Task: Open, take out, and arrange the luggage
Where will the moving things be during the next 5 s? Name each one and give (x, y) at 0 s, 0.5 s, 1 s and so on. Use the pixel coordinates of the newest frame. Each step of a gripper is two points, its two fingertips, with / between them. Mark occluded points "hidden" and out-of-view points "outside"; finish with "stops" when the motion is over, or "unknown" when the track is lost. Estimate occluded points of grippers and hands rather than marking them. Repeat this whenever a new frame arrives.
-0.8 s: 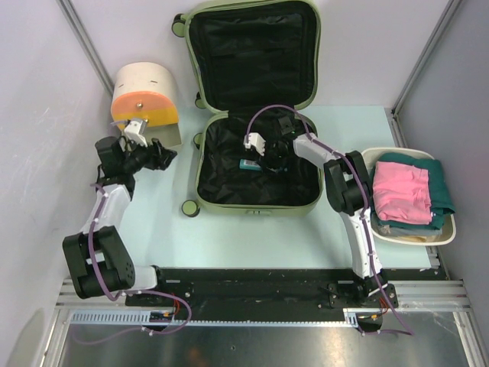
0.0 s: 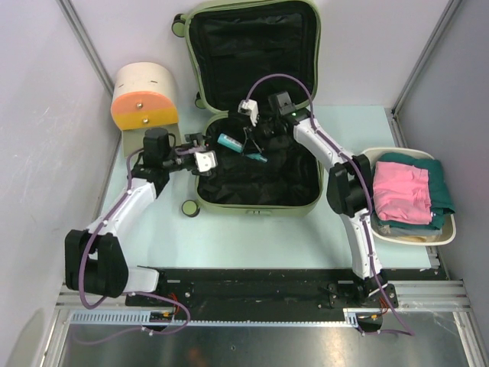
teal tube: (241, 148) (240, 163) (238, 169) (236, 161) (235, 162) (229, 160) (190, 147) (154, 139) (144, 137) (152, 138) (157, 140)
robot's left gripper: (211, 138)/(216, 159) (218, 150)/(219, 166) (215, 146)/(219, 166) (216, 152)/(221, 169) (217, 156)/(221, 167) (218, 158)/(222, 167) (178, 150)/(185, 154) (129, 140)/(139, 141) (131, 138)/(140, 139) (143, 139)/(151, 140) (135, 136)/(151, 137)
robot's right gripper: (242, 154)/(244, 150) (233, 176)/(234, 171) (242, 175)/(242, 169) (240, 165)/(239, 158) (238, 166)/(237, 158) (239, 167)/(238, 158) (246, 159)/(250, 134) (250, 151)/(255, 127) stops

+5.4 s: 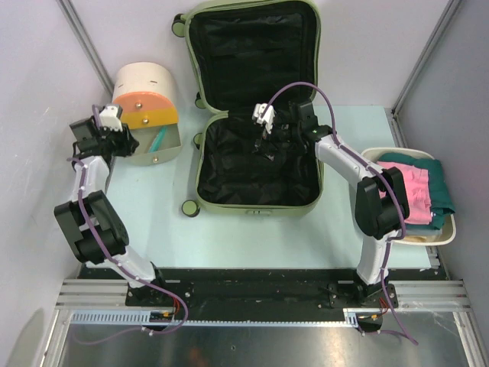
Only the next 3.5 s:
grey-green drawer: (153, 144) (153, 144) (151, 133) (151, 130) (151, 130) (150, 128) (148, 121) (146, 120)
robot's left gripper: (132, 143)/(138, 143) (149, 161)/(153, 161) (151, 136)/(155, 136) (154, 123)/(158, 124) (152, 126)/(156, 129) (154, 134)/(157, 136) (156, 130)/(160, 133) (145, 115)/(166, 128)
robot's right gripper: (253, 152)/(259, 129) (253, 153)/(259, 130) (253, 154)/(260, 131) (254, 148)/(261, 126) (255, 150)/(262, 128) (255, 152)/(263, 130) (256, 152)/(264, 130) (269, 146)/(281, 128)

